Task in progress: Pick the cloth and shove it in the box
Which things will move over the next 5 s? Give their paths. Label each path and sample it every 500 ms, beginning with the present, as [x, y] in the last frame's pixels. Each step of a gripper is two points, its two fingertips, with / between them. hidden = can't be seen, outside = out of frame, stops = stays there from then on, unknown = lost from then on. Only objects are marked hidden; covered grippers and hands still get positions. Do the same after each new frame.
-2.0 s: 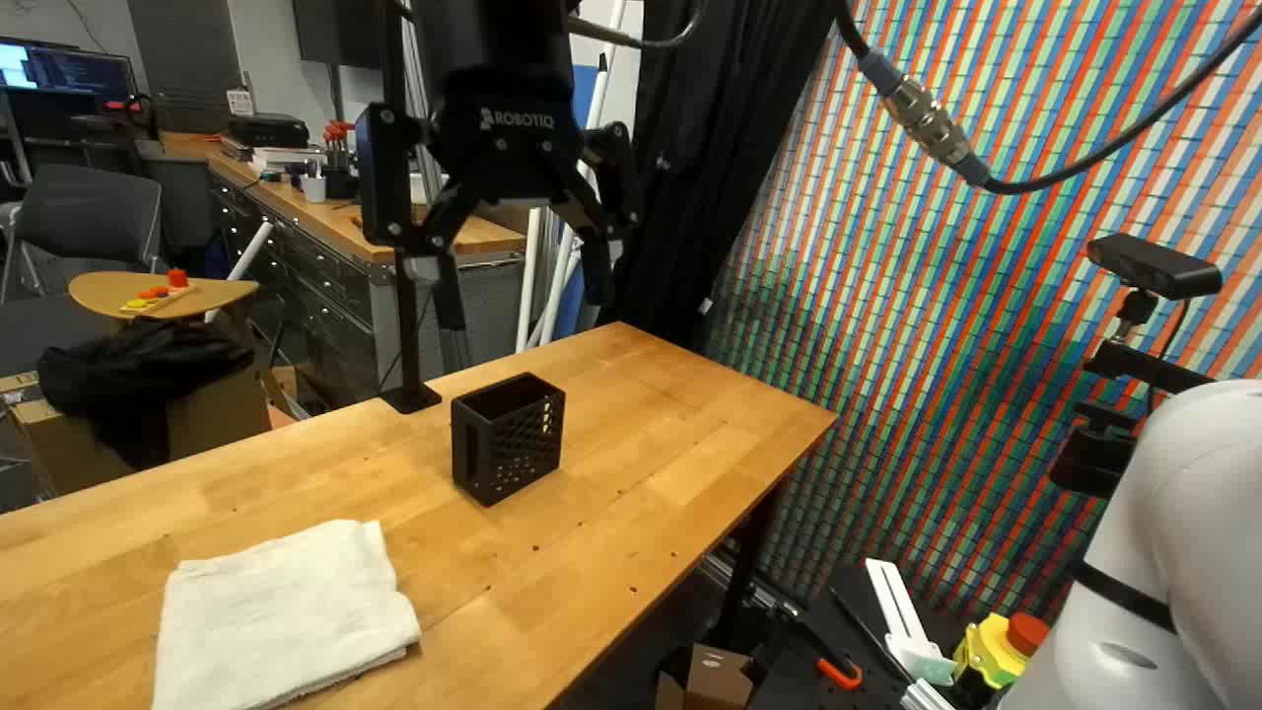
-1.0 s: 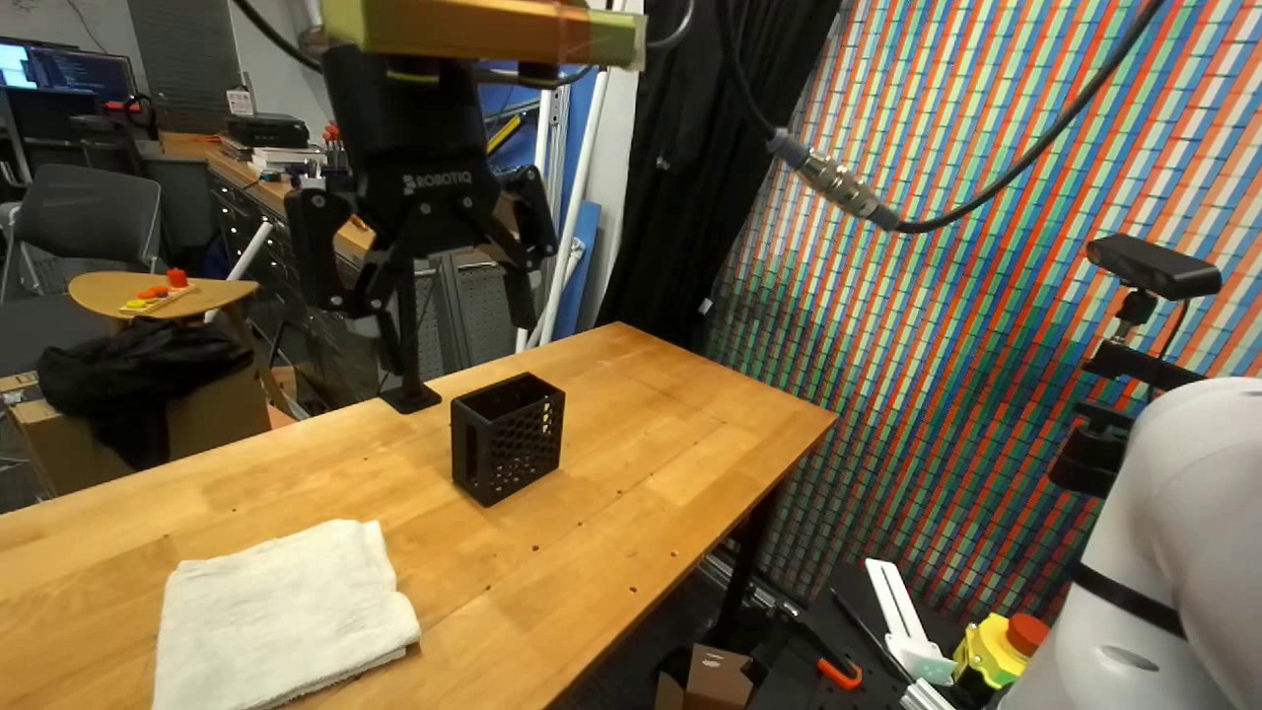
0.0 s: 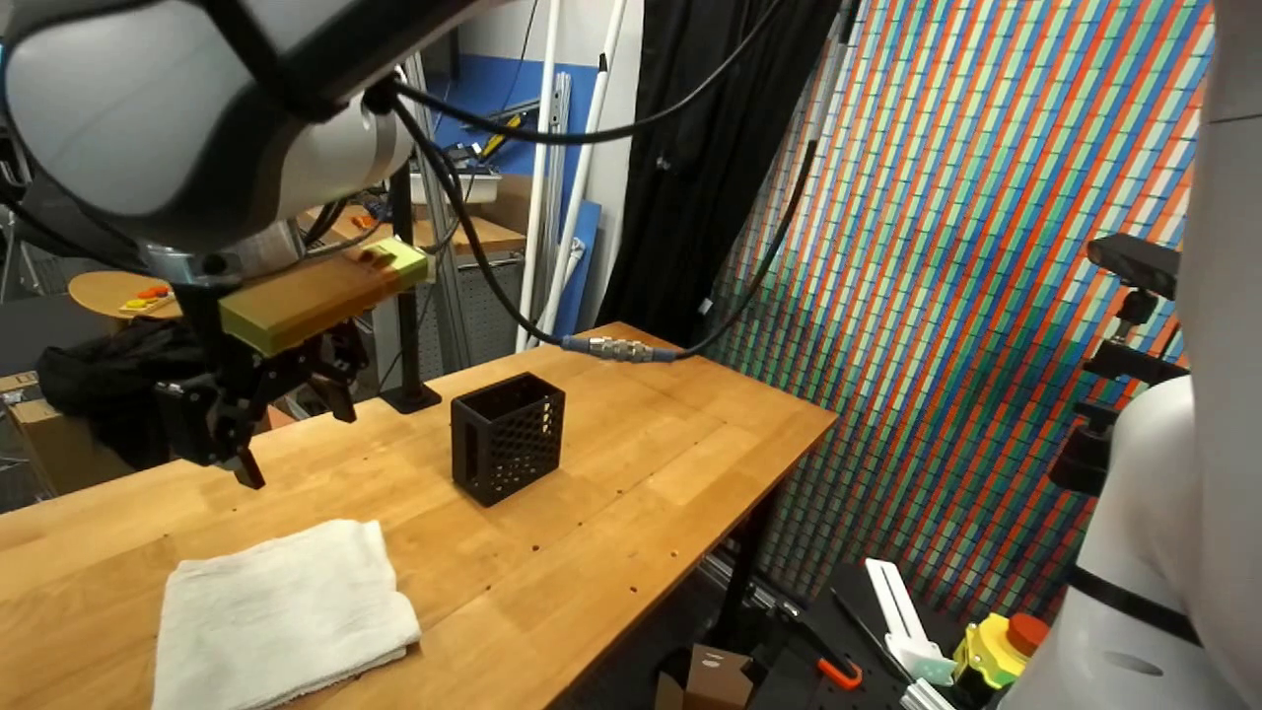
white cloth: [282, 617] [282, 617] [269, 628] [250, 645] [229, 659] [264, 595] [349, 491] [459, 377] [506, 334] [501, 358] [500, 383]
gripper: [342, 417]/[257, 477] [342, 483]/[282, 545] [324, 574]/[269, 640] [298, 628]/[253, 679] [241, 655]/[229, 667] [245, 591]/[235, 599] [377, 424]/[369, 429] [502, 317]/[497, 320] [510, 300]/[507, 303] [513, 343]/[510, 345] [499, 367]/[495, 369]

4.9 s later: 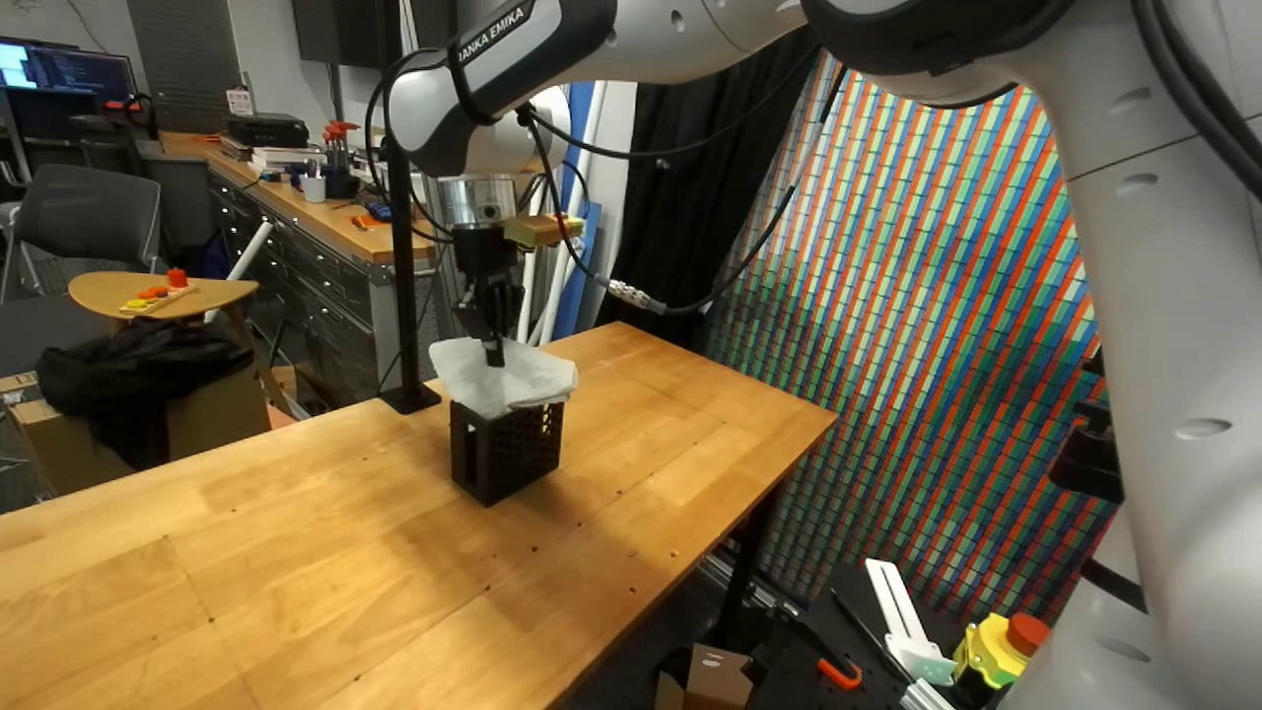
white cloth: [501, 381] [495, 400] stops
gripper: [504, 362]/[500, 365] [491, 390]/[487, 392] [510, 404]/[506, 407] [505, 432]/[501, 435] [503, 436]/[499, 438] [517, 408]/[491, 416] [516, 350]/[476, 359] [499, 337]/[463, 351] [493, 343]/[460, 358] [485, 361]/[470, 368] [492, 348]/[489, 349]

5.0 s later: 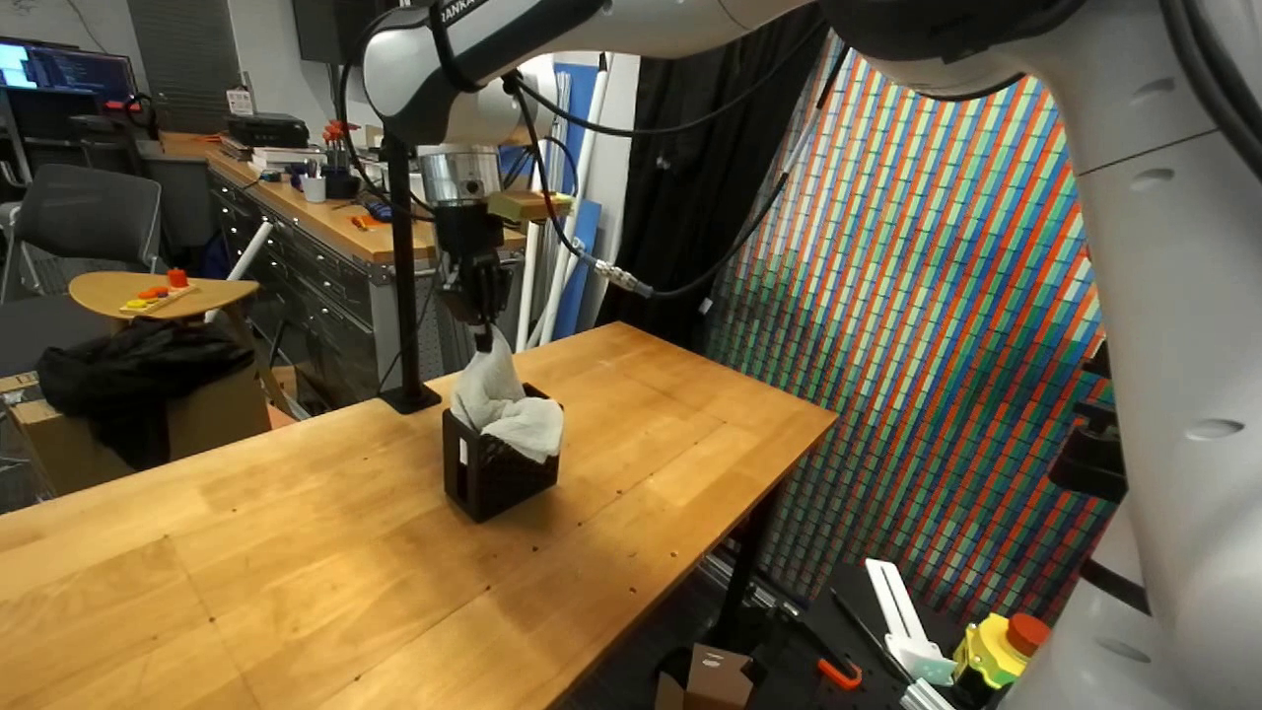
white cloth: [501, 408] [504, 418] [509, 428] [511, 429] [511, 434] [503, 449] [495, 455] stops
gripper: [492, 348]/[489, 349] [492, 381]/[488, 384] [517, 398]/[514, 400] [523, 394]/[521, 396] [523, 407]/[520, 410] [510, 451]/[508, 453] [500, 463]/[497, 464] [496, 434]/[483, 441] [484, 382]/[462, 392] [486, 315]/[459, 326] [505, 266]/[464, 278]

